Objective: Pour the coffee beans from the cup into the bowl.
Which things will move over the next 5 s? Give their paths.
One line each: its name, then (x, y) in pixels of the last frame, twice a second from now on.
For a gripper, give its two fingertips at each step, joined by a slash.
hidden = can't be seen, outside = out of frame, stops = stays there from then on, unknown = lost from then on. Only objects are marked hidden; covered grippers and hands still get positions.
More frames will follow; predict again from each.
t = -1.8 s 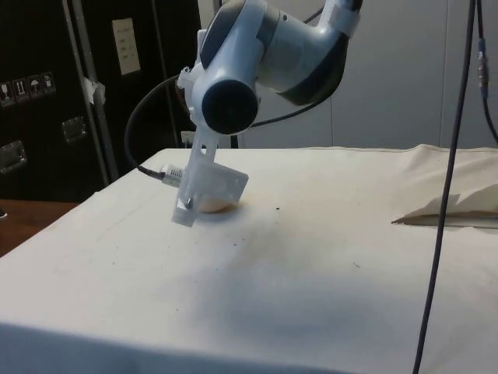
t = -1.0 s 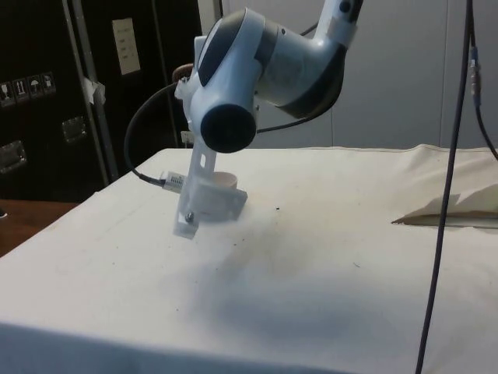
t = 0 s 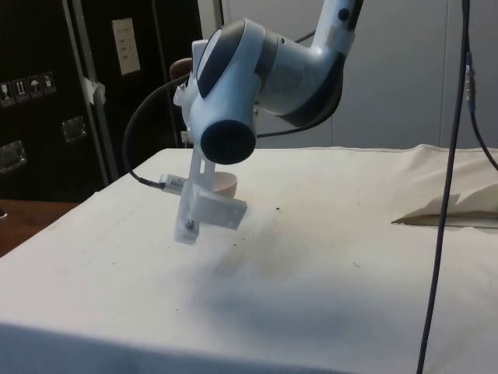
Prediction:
brown ceramic cup: (189, 76) (189, 74) (191, 73) (193, 76) hidden hidden hidden hidden hidden (255, 123) (258, 136)
black two-finger gripper: (193, 87)/(205, 70) (193, 85)/(205, 69) (195, 83)/(206, 66) (197, 83)/(209, 66) (200, 87)/(212, 69) (209, 90)/(221, 73) (217, 94)/(230, 77) (229, 100)/(241, 83) (244, 109)/(257, 93) (254, 122)/(269, 107) (257, 133)/(272, 118)

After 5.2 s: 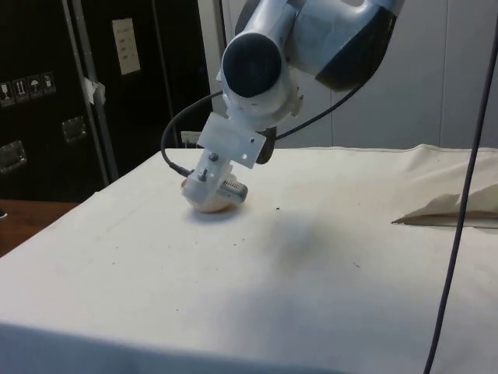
brown ceramic cup: (259, 142) (257, 151) (258, 158) (259, 163) (261, 168) (263, 172) (265, 175) (267, 178) (269, 180) (271, 182) (274, 183)
black two-finger gripper: (258, 138)/(273, 123) (256, 146)/(272, 133) (257, 153)/(273, 141) (258, 157)/(275, 146) (260, 161)/(278, 151) (262, 166)/(282, 157) (264, 169)/(284, 162) (266, 172)/(286, 166) (268, 174)/(289, 169) (270, 176)/(291, 172) (273, 177)/(294, 174)

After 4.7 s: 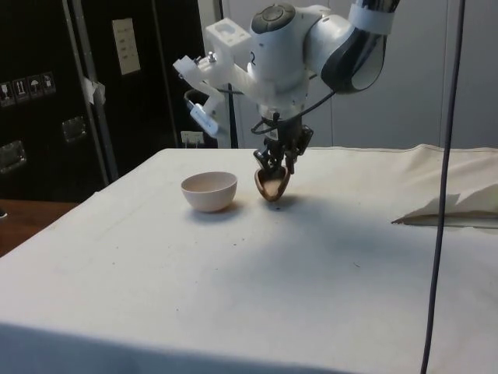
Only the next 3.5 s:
brown ceramic cup: (272, 182) (275, 183) (280, 186) (287, 190) stops
black two-finger gripper: (271, 177)/(292, 173) (274, 178)/(295, 174) (275, 179)/(299, 172) (273, 179)/(307, 163) (268, 160)/(304, 142) (265, 146)/(303, 128) (260, 144)/(300, 127) (255, 143)/(296, 129)

